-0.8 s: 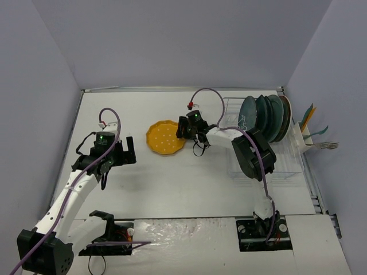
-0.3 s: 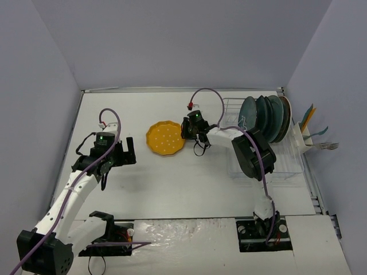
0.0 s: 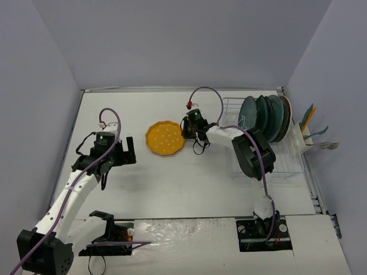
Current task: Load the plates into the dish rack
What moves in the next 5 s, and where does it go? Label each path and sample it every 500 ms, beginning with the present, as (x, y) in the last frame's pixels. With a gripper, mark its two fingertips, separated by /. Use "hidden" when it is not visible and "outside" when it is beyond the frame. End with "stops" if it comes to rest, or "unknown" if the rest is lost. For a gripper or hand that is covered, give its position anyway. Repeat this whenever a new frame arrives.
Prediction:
yellow polka-dot plate: (165, 137) (176, 136) (196, 120) (221, 107) (237, 106) (238, 110) (240, 114) (238, 119) stops
robot's left gripper: (114, 158)/(134, 156) (114, 157)/(134, 155) (114, 157)/(134, 155) (114, 157)/(134, 155) (114, 157)/(134, 155) (114, 157)/(134, 155) (114, 157)/(134, 155) (114, 157)/(134, 155) (114, 157)/(134, 155) (114, 157)/(133, 155) (101, 146)/(123, 143)
robot's right gripper: (184, 134)/(184, 134) (191, 124)/(191, 124) (206, 111)/(206, 111) (238, 87)/(238, 86) (253, 85)/(254, 85) (252, 94)/(252, 94) (254, 95)/(254, 95) (251, 103)/(251, 103) (243, 108)/(244, 108) (232, 111)/(242, 106) (247, 97)/(275, 96)

